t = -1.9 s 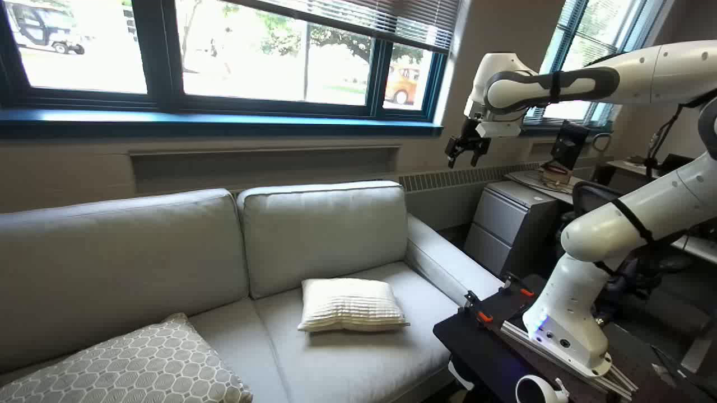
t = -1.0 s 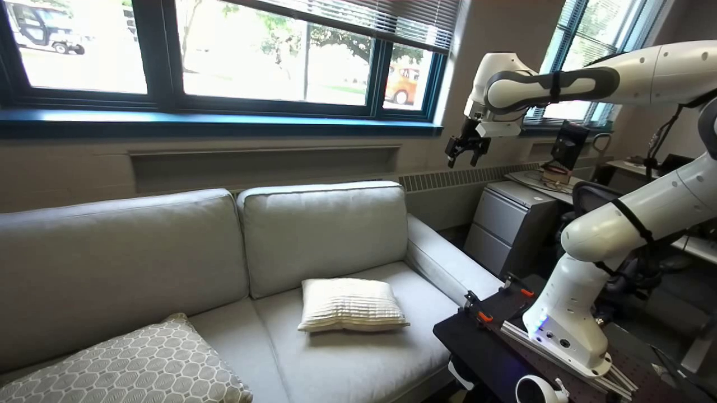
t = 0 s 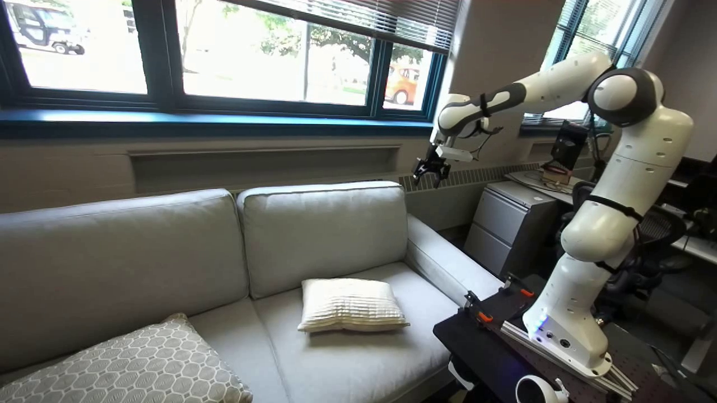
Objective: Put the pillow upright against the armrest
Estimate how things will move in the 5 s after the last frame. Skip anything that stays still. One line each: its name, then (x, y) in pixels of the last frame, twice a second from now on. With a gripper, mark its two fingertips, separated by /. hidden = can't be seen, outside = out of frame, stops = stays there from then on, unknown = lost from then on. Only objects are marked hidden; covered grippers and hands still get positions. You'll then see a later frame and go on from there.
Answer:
gripper: (435, 186)/(417, 184) (419, 213)/(401, 212) (418, 212)/(400, 211) (410, 221)/(394, 219) (406, 244)/(392, 241) (404, 259)/(390, 255) (406, 269)/(391, 266) (403, 267)/(388, 264) (398, 274)/(383, 270) (394, 284)/(378, 277) (397, 292)/(380, 284)

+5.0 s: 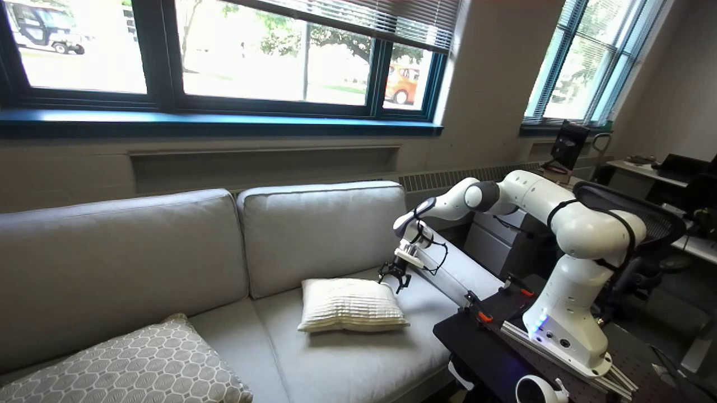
white ribbed pillow: (351, 306) (348, 307) (348, 306) (350, 302) (361, 290) (381, 280) (403, 278) (430, 278) (441, 273) (434, 261) (429, 240)
gripper: (397, 292)/(380, 284) (386, 294)/(373, 286) (380, 293)/(375, 290) (376, 281)/(375, 280) (386, 264)/(385, 263) (405, 259)/(404, 258) (429, 259)/(428, 258) (463, 264)/(463, 263) (472, 260)/(472, 258) (454, 237)/(454, 236) (439, 214)/(438, 213)

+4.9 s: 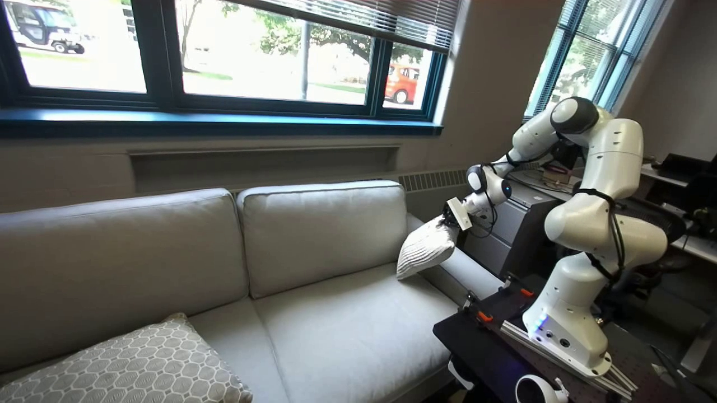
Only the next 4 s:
white ribbed pillow: (427, 246) (433, 221) (426, 231) (417, 244) (416, 246) (417, 261) (423, 272) (431, 277) (434, 279)
gripper: (441, 221)/(440, 220) (444, 193)/(443, 191) (435, 211)/(434, 210) (420, 221)/(419, 220) (424, 213)/(423, 212) (423, 244)/(422, 243) (433, 278)/(427, 274) (445, 279)/(428, 270) (445, 270)/(427, 262)

